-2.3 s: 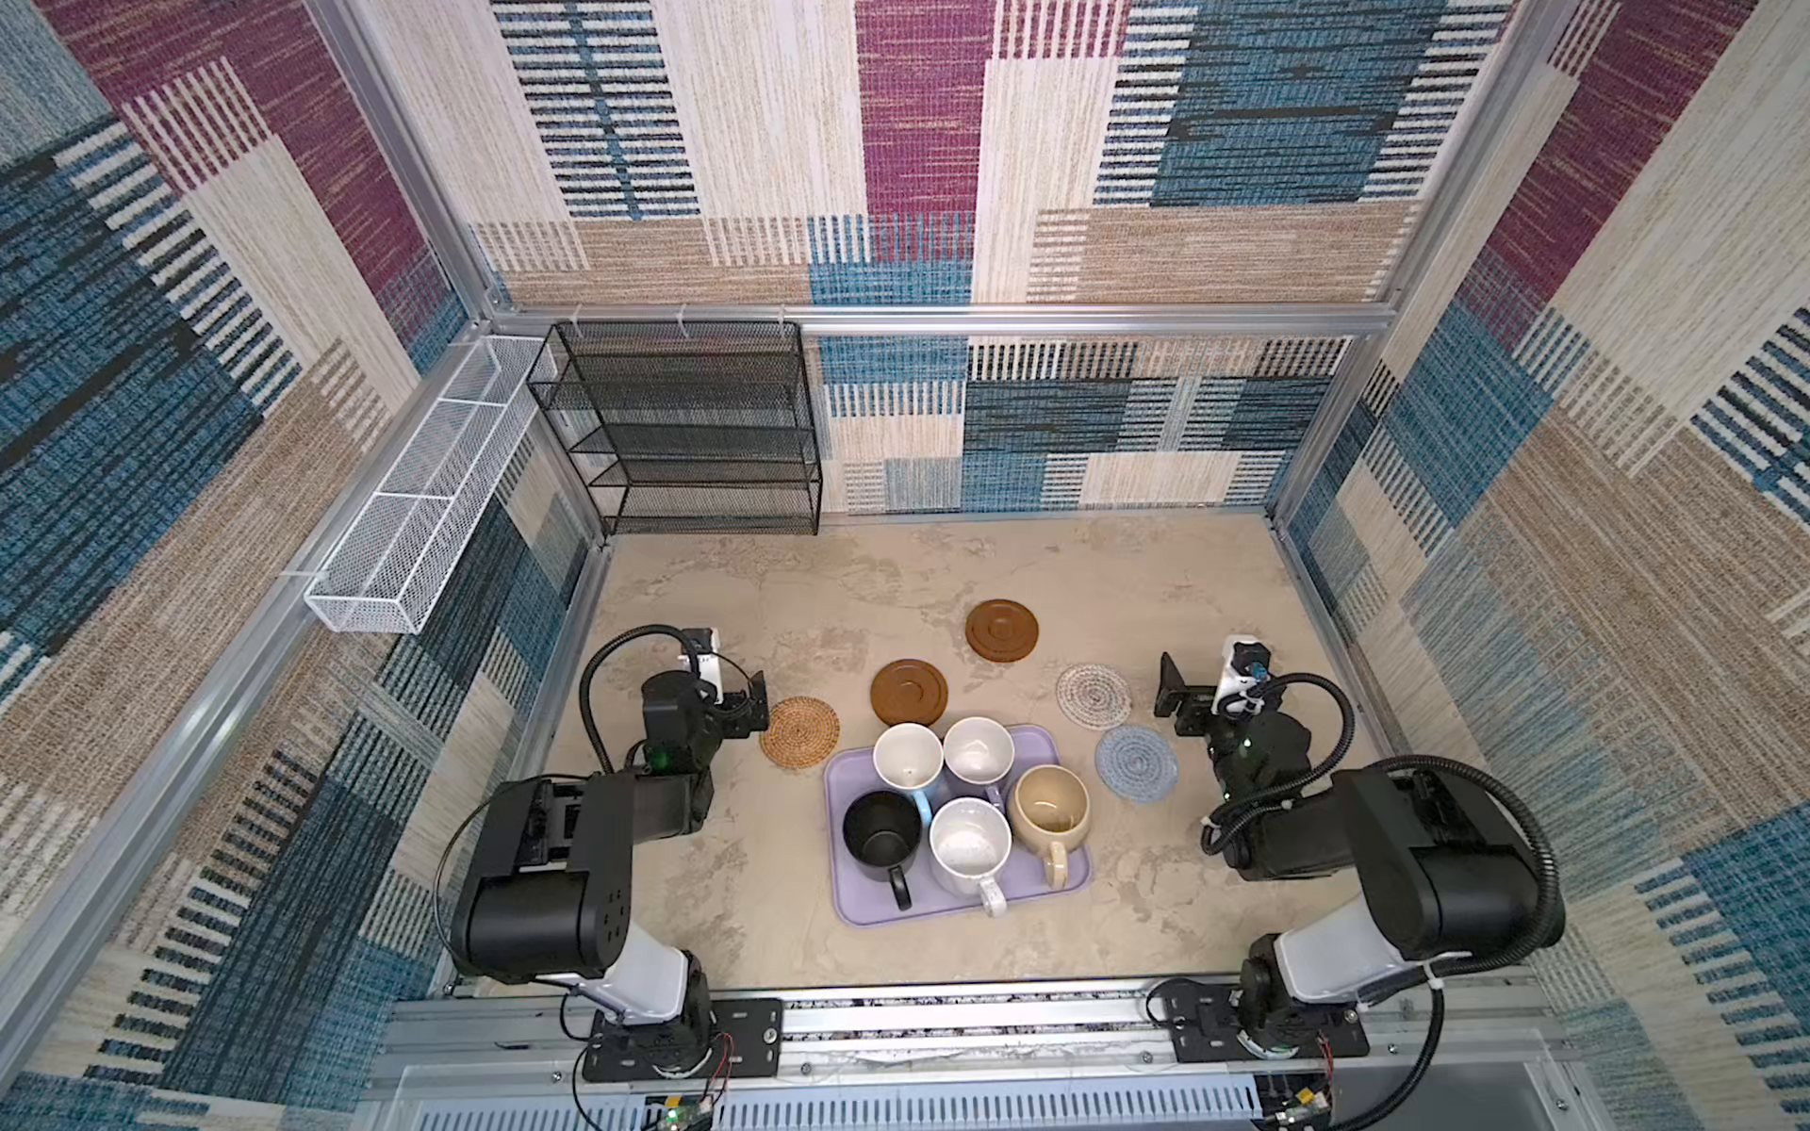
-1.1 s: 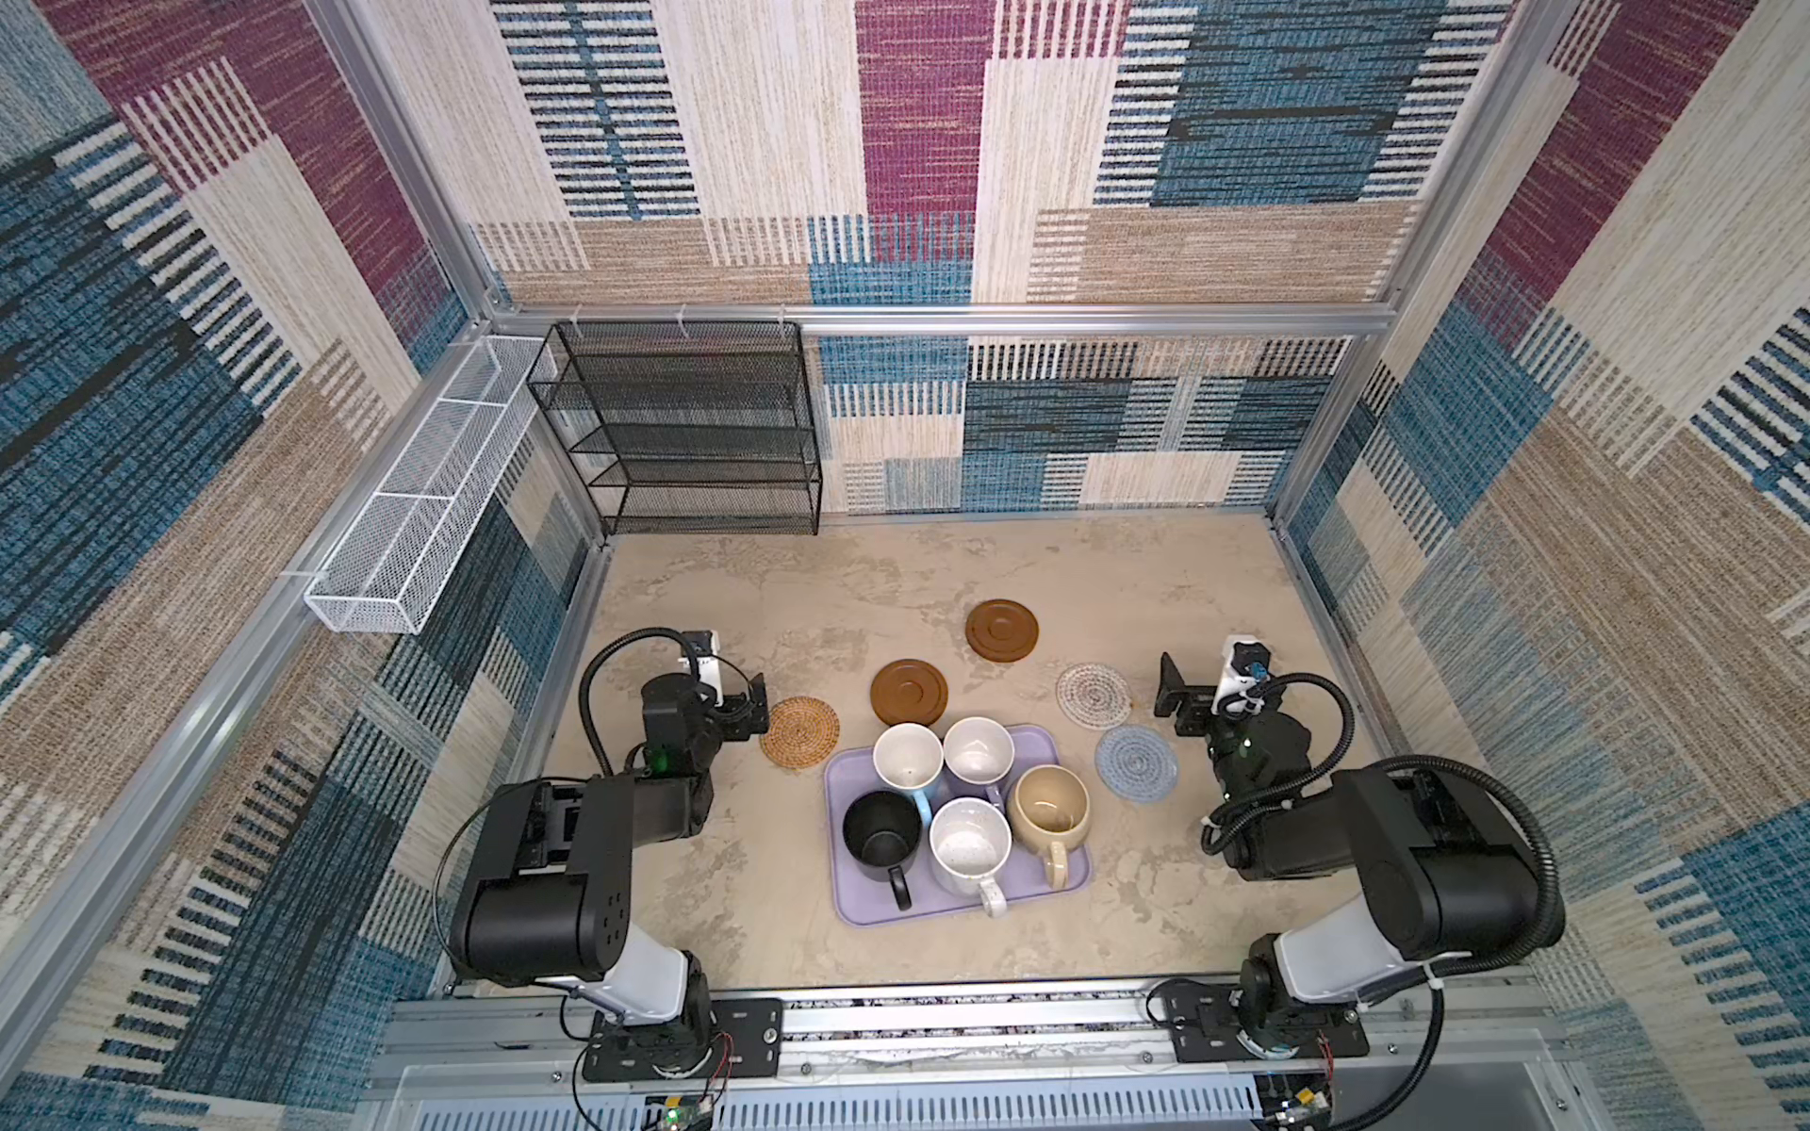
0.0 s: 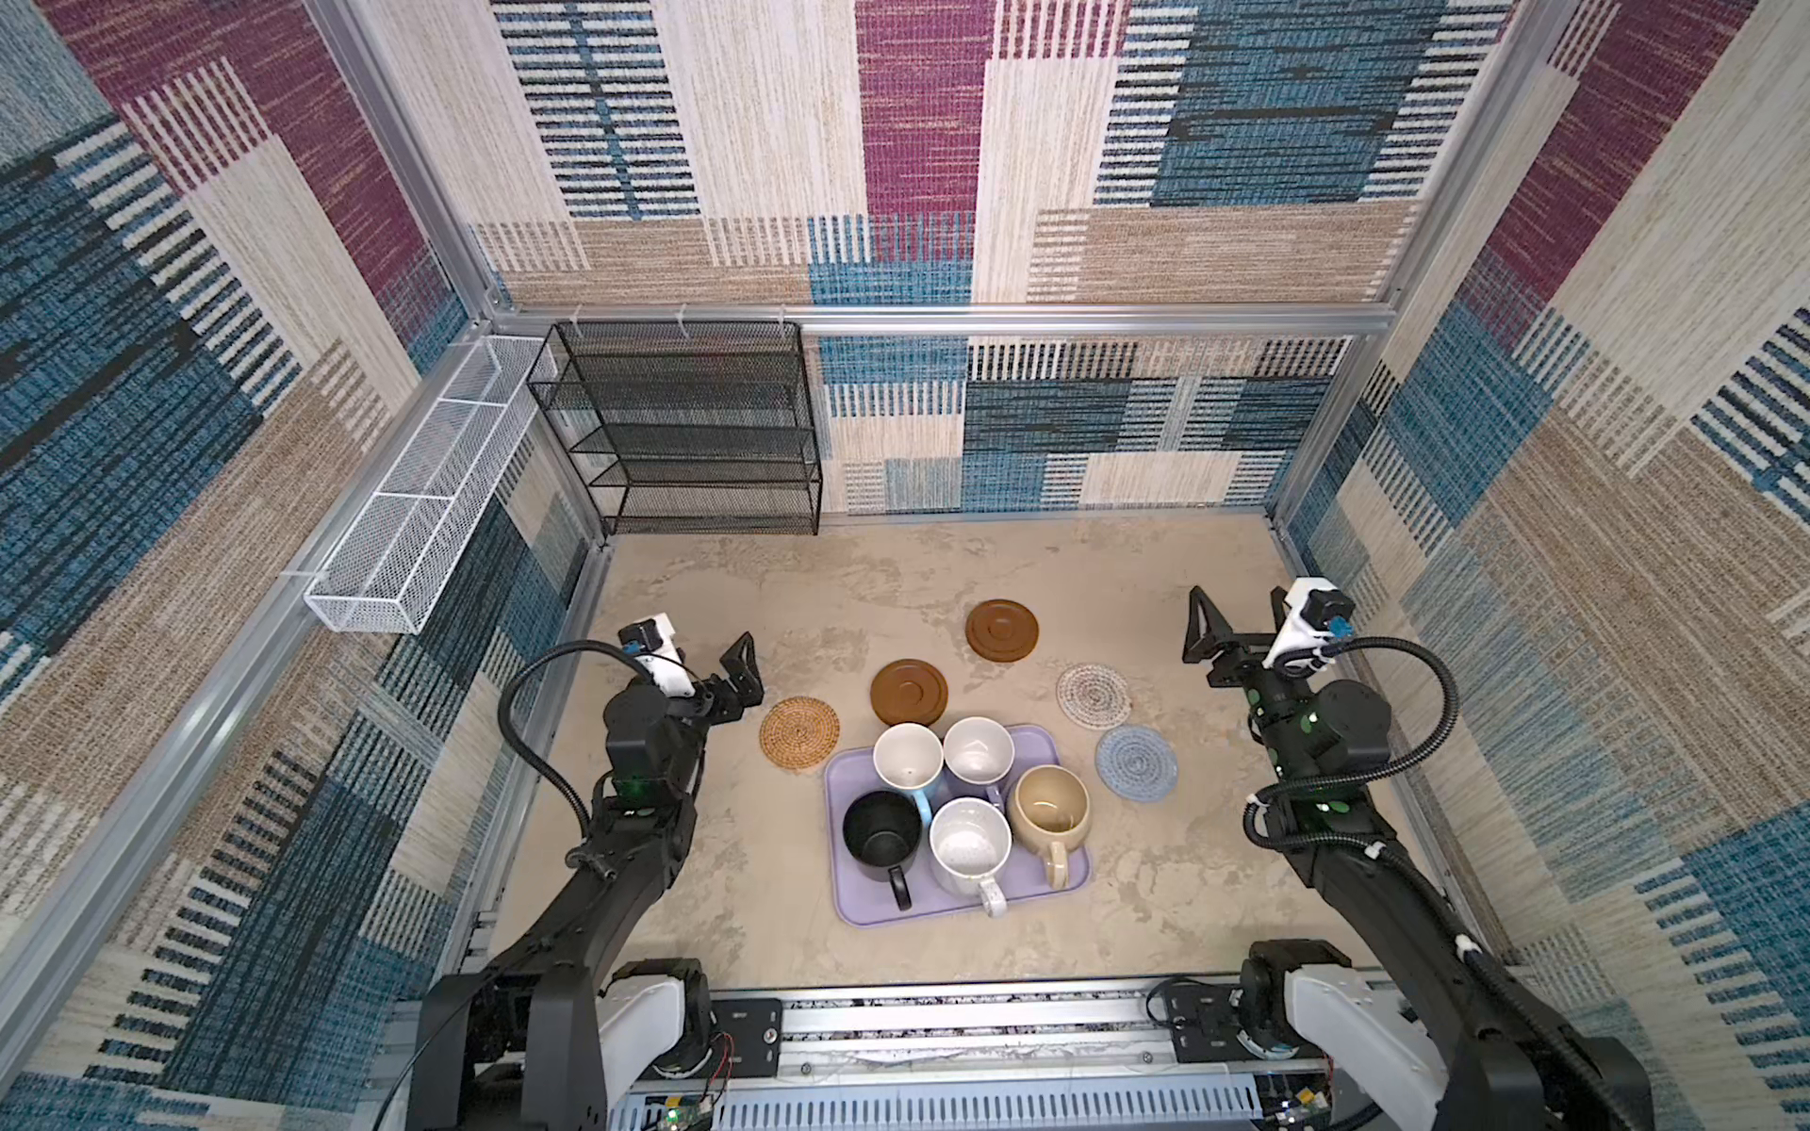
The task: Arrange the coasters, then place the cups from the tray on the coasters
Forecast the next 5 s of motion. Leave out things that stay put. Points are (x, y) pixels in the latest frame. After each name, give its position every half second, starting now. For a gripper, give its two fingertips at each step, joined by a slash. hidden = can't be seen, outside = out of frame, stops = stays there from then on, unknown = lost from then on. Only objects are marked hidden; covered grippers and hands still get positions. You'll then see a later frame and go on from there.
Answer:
woven tan coaster: (800, 732) (800, 732) (801, 729) (803, 712) (805, 695) (805, 674) stops
robot's left gripper: (682, 653)/(747, 637) (717, 679)/(760, 641) (762, 733)/(811, 709) (790, 737)/(830, 725) (795, 714)/(831, 704) (797, 674)/(830, 663) (796, 664)/(829, 653) (793, 641)/(843, 624) (869, 662)/(923, 664) (879, 669)/(927, 681) (864, 651)/(907, 661)
robot's right gripper: (1198, 589)/(1274, 592) (1173, 628)/(1232, 633) (1078, 637)/(1134, 627) (982, 672)/(1038, 647) (951, 671)/(1005, 646) (925, 661)/(977, 636) (912, 646)/(964, 620) (918, 636)/(972, 610) (950, 652)/(1006, 628) (971, 647)/(1028, 627) (974, 637)/(1030, 620)

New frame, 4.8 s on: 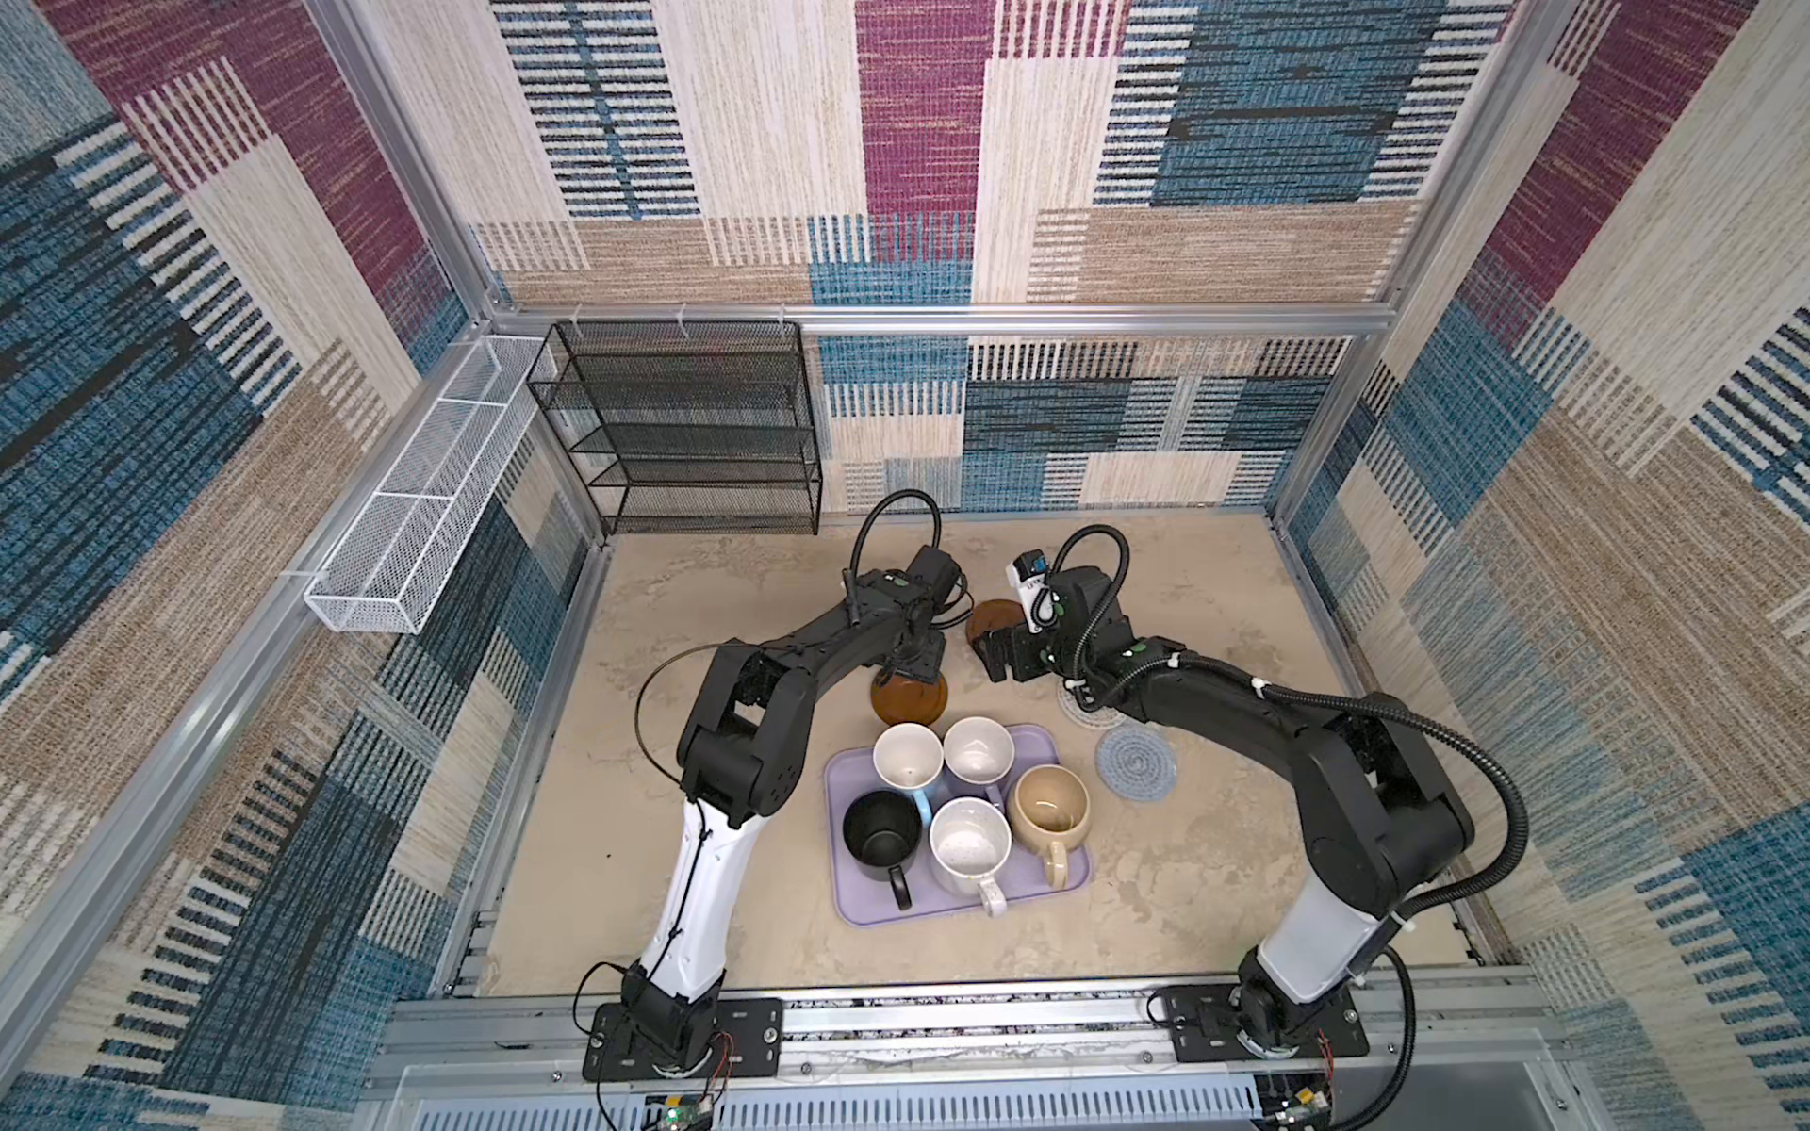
brown wooden coaster: (908, 693) (911, 687) (911, 687) (908, 675) (904, 661) (893, 653) stops
robot's left gripper: (878, 659)/(921, 670) (868, 648)/(915, 657) (872, 664)/(926, 683) (861, 649)/(907, 666) (853, 637)/(896, 650) (837, 637)/(878, 649) (840, 636)/(886, 648) (829, 611)/(899, 617) (846, 651)/(914, 648) (857, 669)/(923, 664) (855, 671)/(920, 666)
robot's right gripper: (974, 643)/(1031, 625) (973, 626)/(1027, 611) (981, 616)/(1033, 601) (981, 614)/(1032, 599) (980, 614)/(1031, 600) (979, 614)/(1030, 601) (980, 610)/(1031, 597) (988, 604)/(1039, 595) (983, 617)/(1013, 613) (982, 635)/(1004, 631) (956, 640)/(972, 636)

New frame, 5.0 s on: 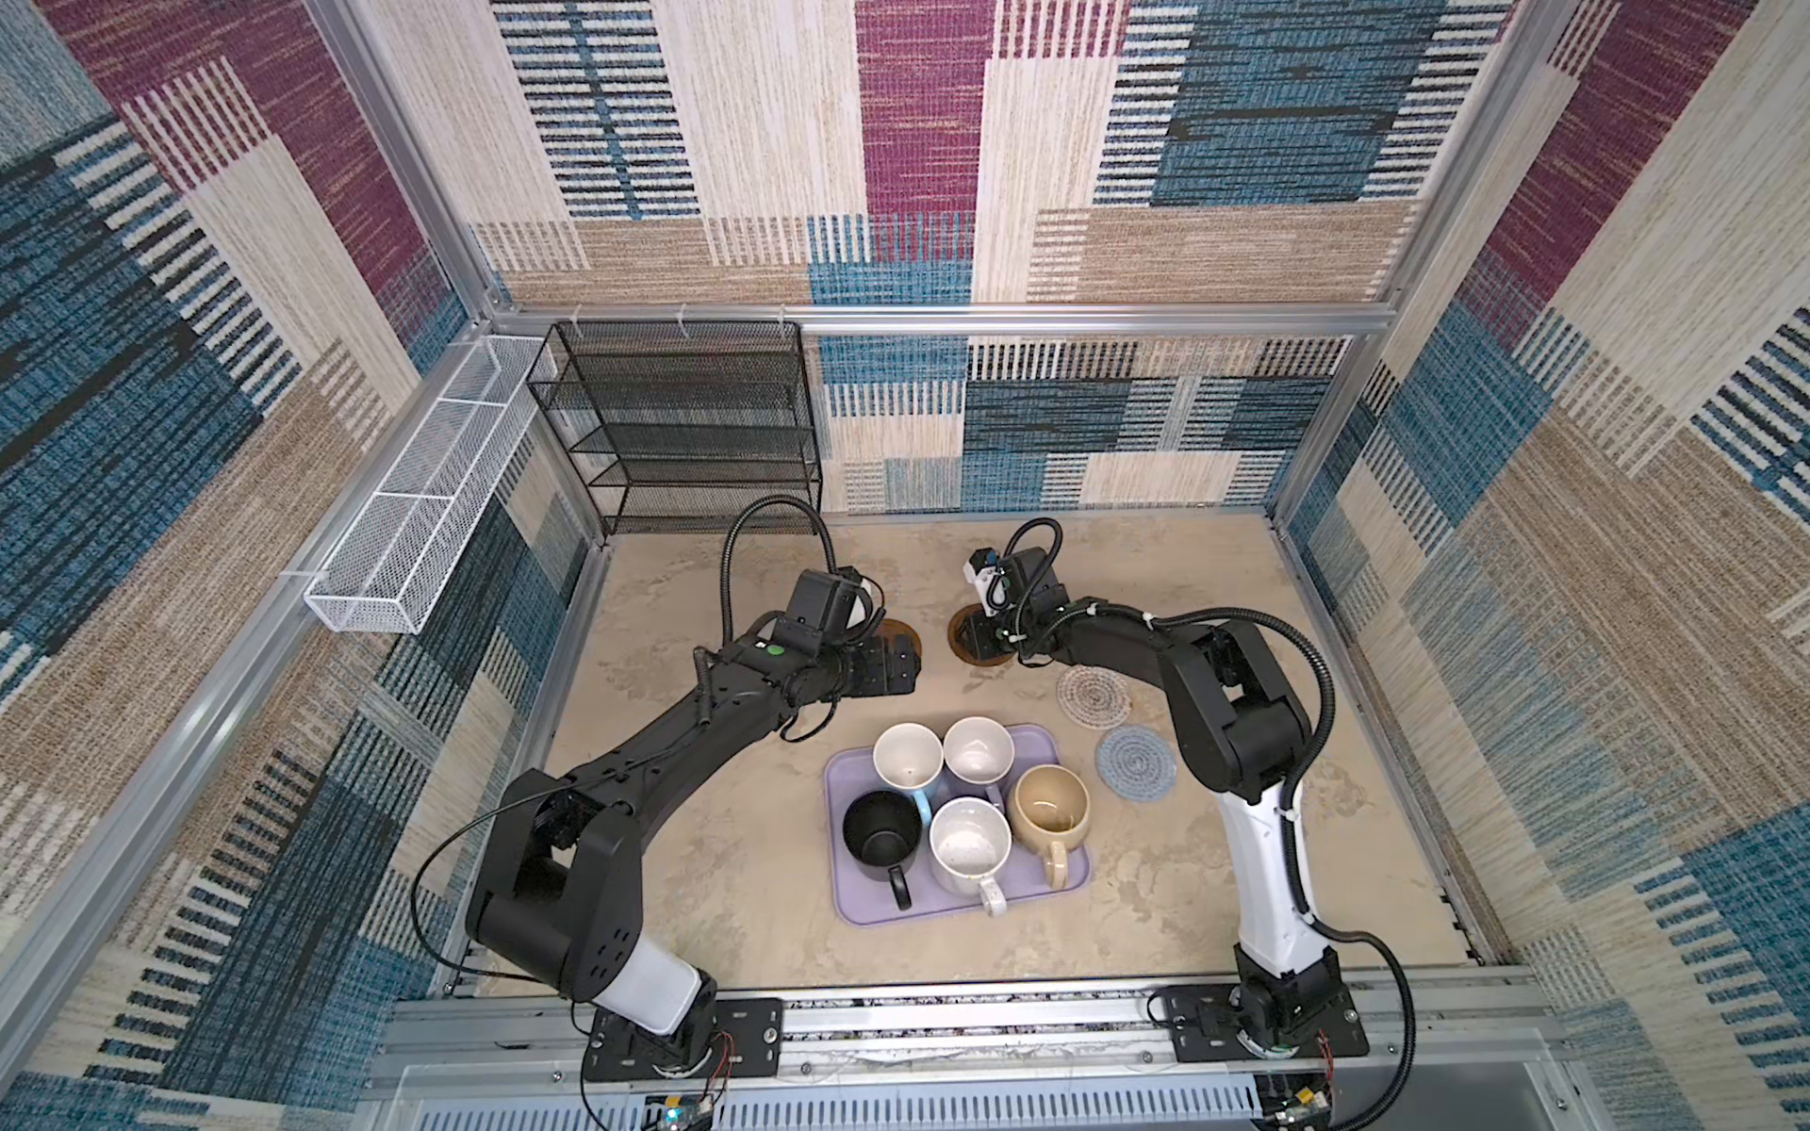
white patterned coaster: (1092, 693) (1092, 693) (1092, 693) (1092, 693) (1092, 693) (1092, 693) (1091, 688) (1085, 674) (1069, 652) stops
robot's left gripper: (855, 671)/(920, 666) (852, 671)/(918, 666) (852, 672)/(918, 666) (851, 671)/(917, 665) (864, 656)/(928, 646) (936, 658)/(988, 646) (945, 664)/(991, 652) (949, 663)/(998, 648) (941, 653)/(995, 644) stops
robot's right gripper: (956, 640)/(973, 636) (951, 648)/(968, 644) (953, 652)/(970, 649) (947, 633)/(968, 629) (989, 657)/(1034, 650) (1050, 709)/(1087, 709) (1056, 698)/(1092, 700) (1052, 682)/(1086, 685) (1029, 650)/(1059, 652) stops

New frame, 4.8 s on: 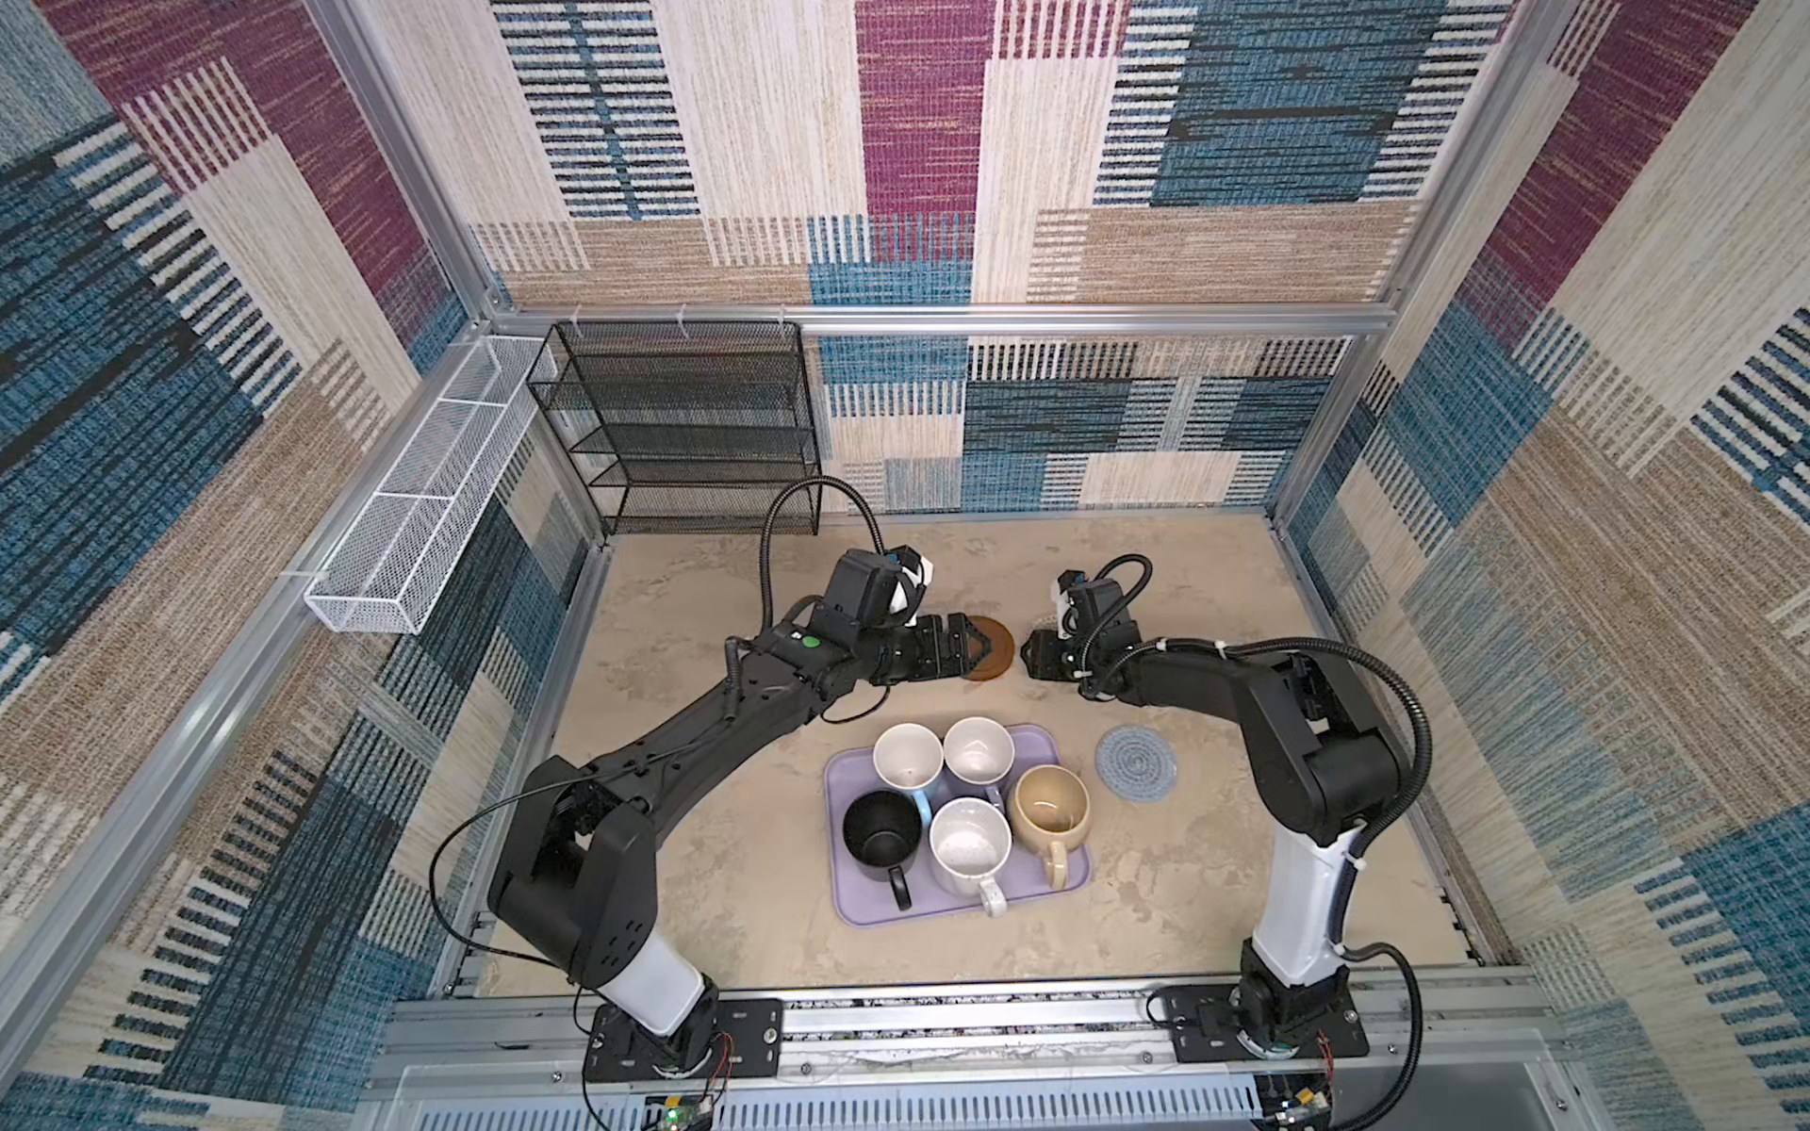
blue woven coaster: (1134, 761) (1134, 761) (1134, 761) (1134, 761) (1134, 738) (1138, 701) (1141, 674) stops
robot's left gripper: (937, 656)/(991, 647) (927, 648)/(989, 642) (974, 684)/(1035, 693) (1033, 717)/(1093, 735) (1036, 707)/(1104, 726) (1021, 692)/(1090, 710) (1010, 681)/(1080, 698) (998, 679)/(1068, 694) (987, 666)/(1058, 680) (910, 666)/(985, 676) (877, 724)/(940, 719)
robot's right gripper: (1022, 656)/(1051, 658) (1008, 641)/(1069, 644) (1076, 694)/(1134, 700) (1108, 764)/(1143, 772) (1109, 744)/(1140, 753) (1115, 703)/(1146, 714) (1121, 675)/(1152, 686) (1115, 665)/(1146, 674) (1108, 624)/(1166, 637) (1109, 628)/(1169, 636) (1044, 670)/(1093, 665)

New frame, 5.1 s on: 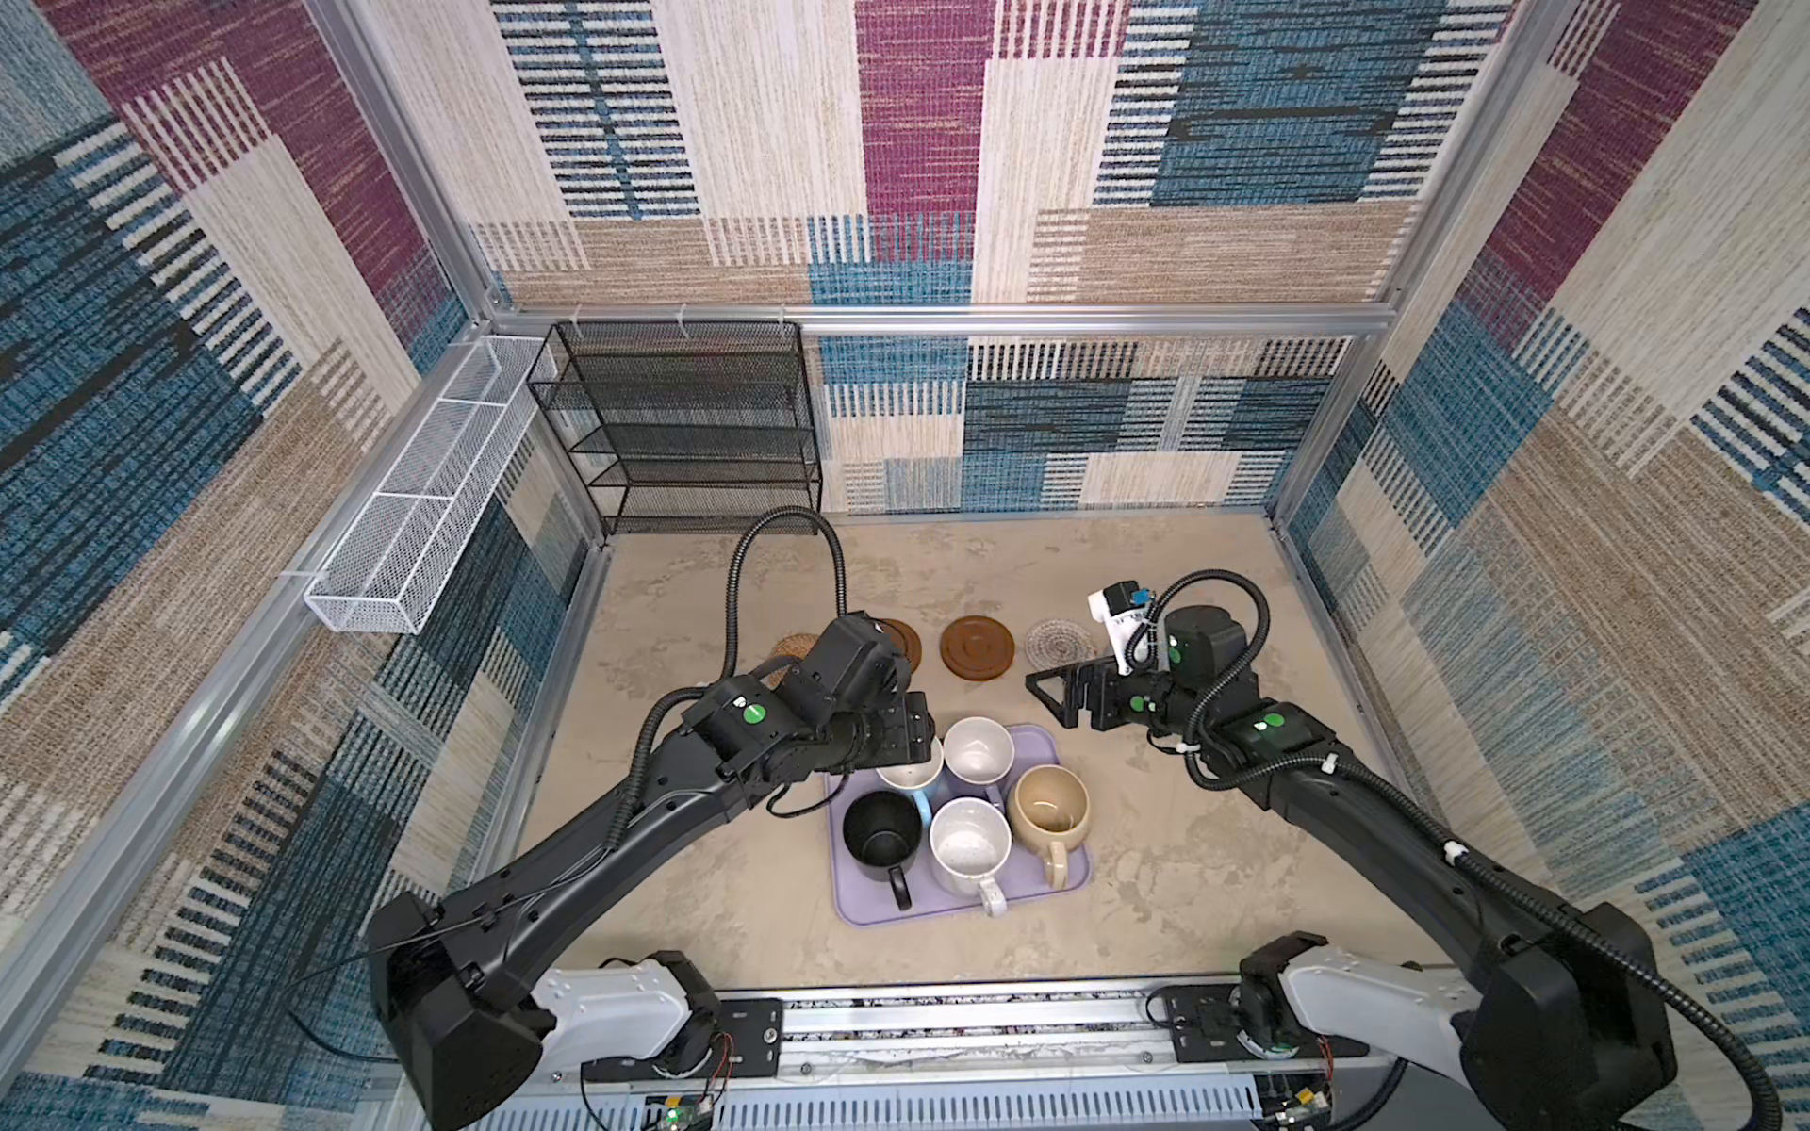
robot's left gripper: (873, 737)/(934, 730) (902, 790)/(951, 777) (909, 793)/(948, 782) (909, 797)/(945, 787) (906, 794)/(940, 786) (916, 781)/(949, 772) (916, 787)/(948, 779) (911, 795)/(940, 787) (914, 797)/(939, 791) (917, 795)/(926, 793) (909, 774)/(919, 772)

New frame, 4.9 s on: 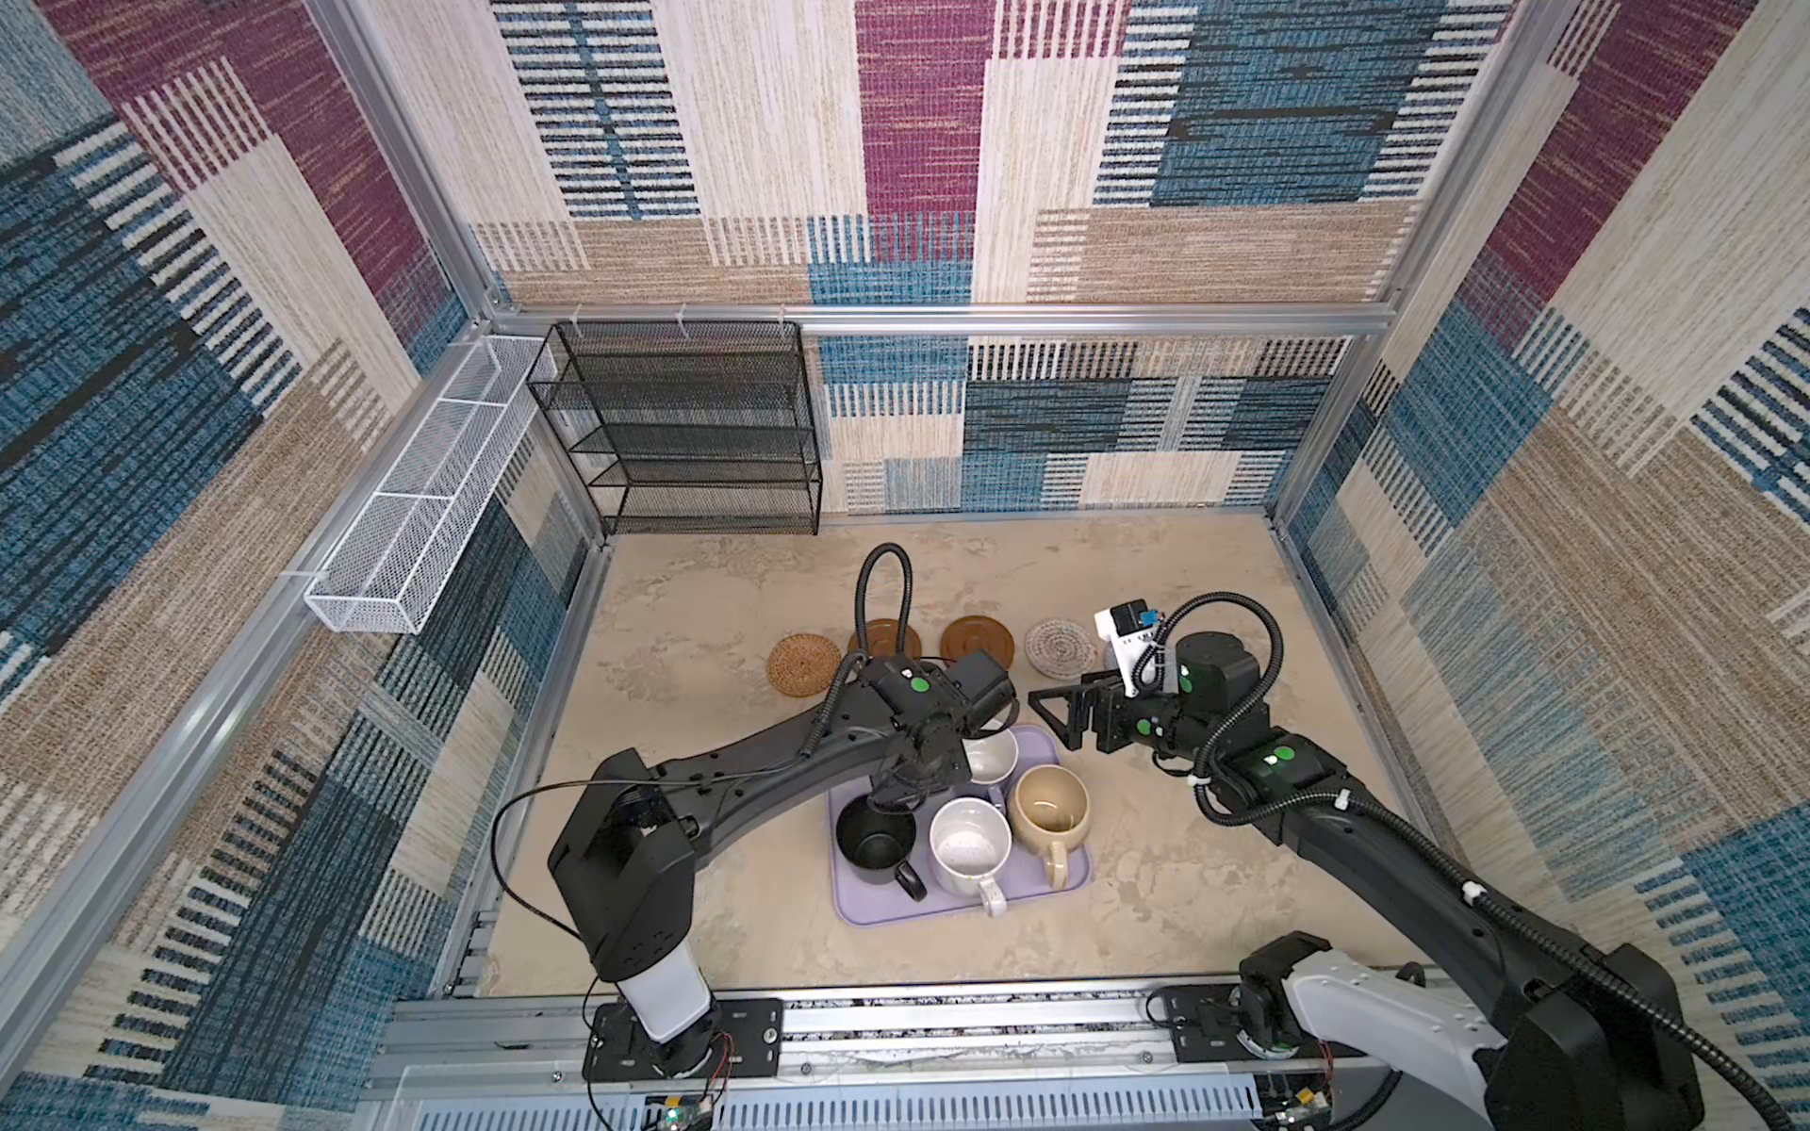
robot's left gripper: (913, 783)/(922, 781) (891, 725)/(901, 724) (828, 674)/(837, 675) (804, 652)/(813, 652) (799, 656)/(807, 656) (794, 667)/(802, 666) (794, 668)/(806, 667) (762, 643)/(832, 630) (843, 647)/(910, 633) (854, 715)/(922, 708) (843, 723)/(912, 718)
robot's right gripper: (1029, 699)/(1079, 682) (1011, 709)/(1054, 682) (952, 685)/(991, 651) (907, 648)/(949, 621) (903, 647)/(950, 620) (910, 658)/(959, 629) (911, 657)/(959, 627) (922, 646)/(976, 622) (957, 699)/(1014, 677) (979, 769)/(1032, 740) (967, 776)/(1021, 744)

